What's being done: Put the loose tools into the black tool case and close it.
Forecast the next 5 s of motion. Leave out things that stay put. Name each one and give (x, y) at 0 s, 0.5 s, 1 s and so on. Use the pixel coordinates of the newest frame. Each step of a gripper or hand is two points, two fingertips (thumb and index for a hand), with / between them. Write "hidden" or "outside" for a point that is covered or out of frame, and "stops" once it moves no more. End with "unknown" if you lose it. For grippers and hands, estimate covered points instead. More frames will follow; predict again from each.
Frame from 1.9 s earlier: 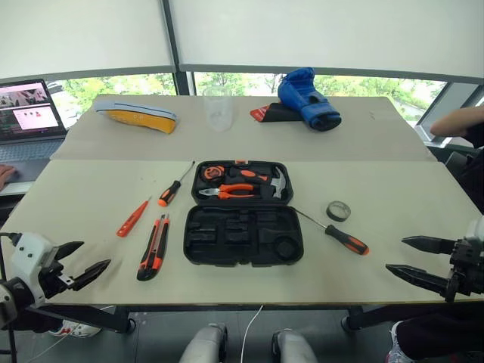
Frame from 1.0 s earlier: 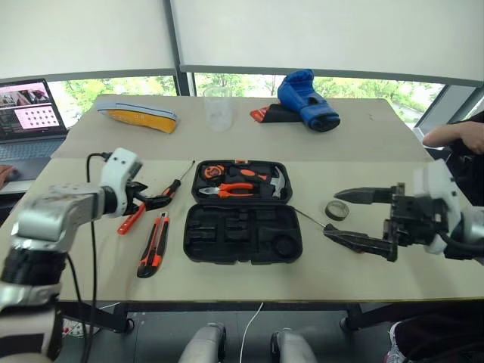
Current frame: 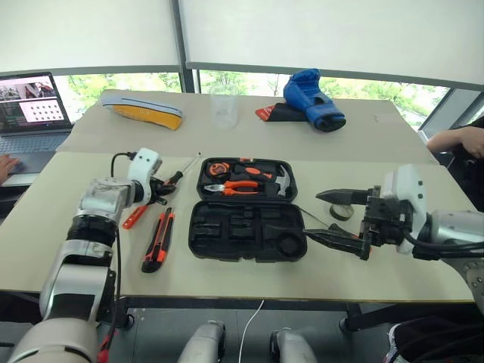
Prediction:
small orange and black screwdriver: (176, 178) (234, 203) (227, 208) (232, 210) (232, 210) (232, 210) (232, 210) (231, 210) (231, 210) stops
large orange and black screwdriver: (340, 232) (340, 232) (340, 232) (340, 232) (340, 232) (340, 232) (339, 232) (339, 231) (338, 230) (311, 226) (284, 222)
left gripper: (169, 184)/(176, 188) (218, 201)/(220, 209) (213, 206)/(215, 216) (214, 200)/(218, 225) (220, 202)/(222, 218) (225, 204)/(227, 212) (226, 203)/(227, 217) (228, 201)/(228, 228) (230, 200)/(229, 237) (222, 203)/(223, 239) (215, 207)/(216, 240)
right gripper: (315, 196)/(302, 231) (324, 203)/(309, 236) (327, 203)/(310, 237) (326, 203)/(309, 236) (326, 204)/(308, 237) (325, 206)/(308, 238) (332, 213)/(314, 241) (342, 222)/(325, 242) (350, 231)/(336, 242) (323, 224)/(313, 236) (296, 217)/(290, 229)
human hand on the left: (8, 155)/(19, 160) (8, 160)/(20, 162) (9, 158)/(22, 159) (9, 159)/(21, 160) (10, 159)/(23, 160) (12, 160)/(25, 160) outside outside (1, 147)/(7, 149) outside outside

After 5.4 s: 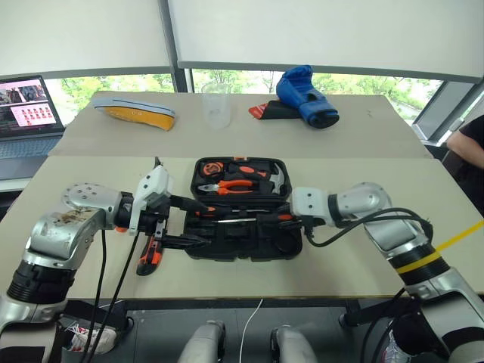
large orange and black screwdriver: (262, 219) (258, 218) (257, 215) (255, 215) (255, 217) (255, 218) (253, 219) (251, 220) (248, 220) (253, 218) (255, 219)
left gripper: (209, 209)/(211, 242) (210, 206)/(212, 239) (211, 203)/(212, 235) (211, 202)/(213, 234) (211, 201)/(213, 234) (210, 201)/(213, 234) (209, 202)/(210, 236) (208, 203)/(207, 237) (180, 207)/(188, 236) (112, 222)/(134, 242) (101, 218)/(125, 232)
right gripper: (274, 212)/(272, 224) (269, 212)/(268, 224) (269, 212)/(268, 223) (266, 207)/(266, 223) (264, 207)/(263, 224) (262, 206)/(261, 225) (254, 212)/(252, 221) (248, 215)/(247, 221) (242, 195)/(239, 209) (247, 192)/(243, 221) (254, 201)/(248, 237)

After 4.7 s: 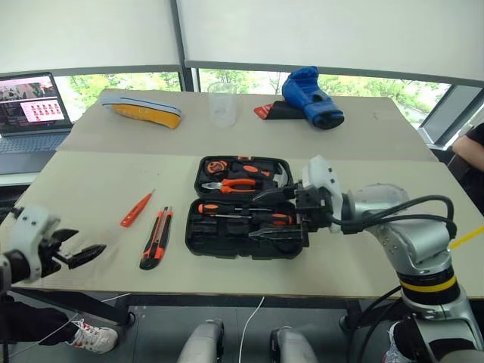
orange voltage tester pen: (137, 209) (131, 213) (151, 205) (192, 204) (222, 222) stops
left gripper: (79, 231)/(106, 247) (116, 209)/(138, 222) (146, 203)/(151, 210) (185, 201)/(187, 209) (213, 216)/(212, 225) (216, 209)/(212, 233) (219, 214)/(218, 226) (223, 217)/(224, 221) (217, 219)/(217, 222) (209, 216)/(209, 220) (223, 214)/(222, 218)
right gripper: (253, 199)/(249, 234) (255, 202)/(247, 238) (266, 202)/(257, 239) (280, 207)/(268, 242) (289, 207)/(273, 242) (290, 205)/(273, 239) (288, 209)/(272, 242) (287, 210)/(271, 244) (287, 209)/(271, 241) stops

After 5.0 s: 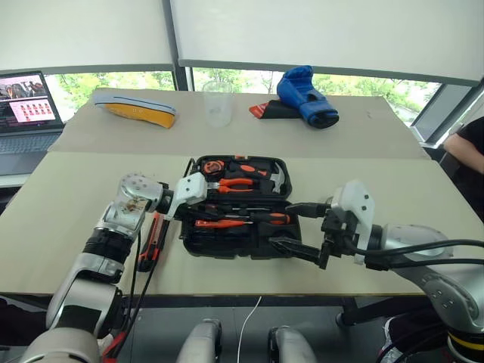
orange and black utility knife: (155, 240) (155, 240) (155, 240) (155, 240) (155, 240) (148, 243) (150, 240) (153, 236) (155, 222) (183, 213) (221, 234)
left gripper: (223, 214)/(222, 218) (205, 216)/(205, 220) (228, 208)/(228, 212) (213, 218)/(213, 222) (212, 219)/(211, 222) (165, 212)/(174, 227) (126, 228)/(149, 246) (137, 236)/(159, 244) (150, 222)/(161, 228) (176, 208)/(180, 221) (212, 222)/(209, 243)
right gripper: (284, 208)/(268, 240) (285, 210)/(268, 240) (285, 207)/(268, 238) (286, 207)/(269, 238) (287, 209)/(270, 240) (271, 203)/(259, 237) (257, 208)/(251, 246) (254, 214)/(249, 253) (259, 219)/(255, 259) (272, 224)/(267, 265) (281, 223)/(271, 262)

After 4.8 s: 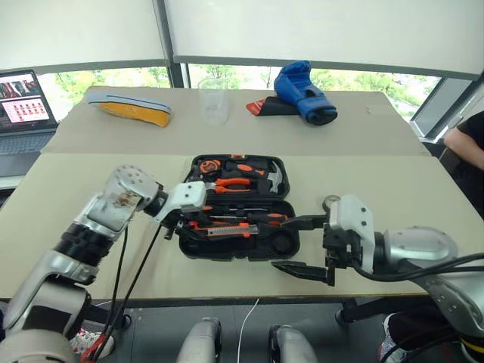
orange and black utility knife: (219, 231) (224, 238) (226, 243) (229, 241) (231, 241) (231, 242) (230, 243) (227, 243) stops
black tape roll: (333, 205) (333, 205) (333, 205) (333, 205) (333, 205) (333, 205) (333, 205) (333, 205) (333, 205) (317, 210) (290, 226)
left gripper: (209, 222)/(207, 239) (217, 224)/(212, 250) (220, 219)/(215, 243) (219, 224)/(216, 236) (221, 226)/(220, 234) (231, 211)/(230, 230) (241, 197)/(241, 226) (247, 191)/(248, 225) (248, 191)/(247, 226) (247, 198)/(245, 233) (246, 204)/(242, 240)
right gripper: (280, 224)/(271, 263) (283, 222)/(271, 260) (285, 222)/(273, 260) (285, 221)/(272, 258) (289, 219)/(275, 254) (315, 220)/(298, 252) (340, 221)/(321, 250) (343, 208)/(328, 226) (332, 205)/(326, 212) (318, 208)/(312, 218) (297, 218)/(292, 240)

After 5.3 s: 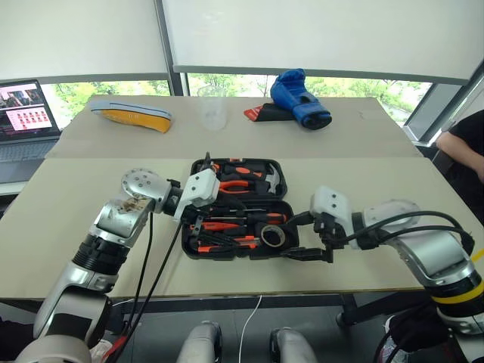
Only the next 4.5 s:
small orange and black screwdriver: (222, 212) (222, 212) (222, 212) (222, 212) (222, 212) (223, 213) (228, 217) (232, 222) (234, 224) (236, 226)
large orange and black screwdriver: (253, 219) (253, 219) (253, 219) (253, 219) (253, 219) (253, 220) (258, 228) (264, 232) (266, 233) (268, 234)
orange voltage tester pen: (216, 226) (216, 226) (216, 226) (216, 226) (216, 226) (216, 227) (218, 232) (224, 238) (227, 241) (230, 244)
orange and black utility knife: (226, 244) (226, 244) (226, 244) (226, 244) (226, 244) (226, 246) (226, 252) (233, 257) (238, 261) (242, 263)
black tape roll: (273, 236) (275, 236) (287, 236) (281, 240) (281, 240) (282, 242) (285, 254) (293, 258) (298, 258) (302, 259)
black tool case: (240, 211) (240, 211) (240, 211) (240, 211) (240, 211) (240, 212) (244, 219) (249, 223) (252, 225) (255, 226)
left gripper: (246, 208)/(240, 244) (247, 206)/(242, 241) (244, 206)/(237, 241) (245, 204)/(240, 240) (210, 205)/(208, 224) (177, 207)/(177, 210) (188, 216)/(188, 219) (201, 208)/(201, 212) (213, 198)/(213, 201) (225, 190)/(225, 194)
right gripper: (284, 224)/(280, 253) (268, 233)/(269, 257) (286, 241)/(281, 249) (278, 240)/(278, 253) (294, 228)/(295, 238) (310, 218)/(310, 220) (300, 228)/(300, 231) (299, 217)/(299, 220) (293, 201)/(293, 204) (289, 188)/(289, 191)

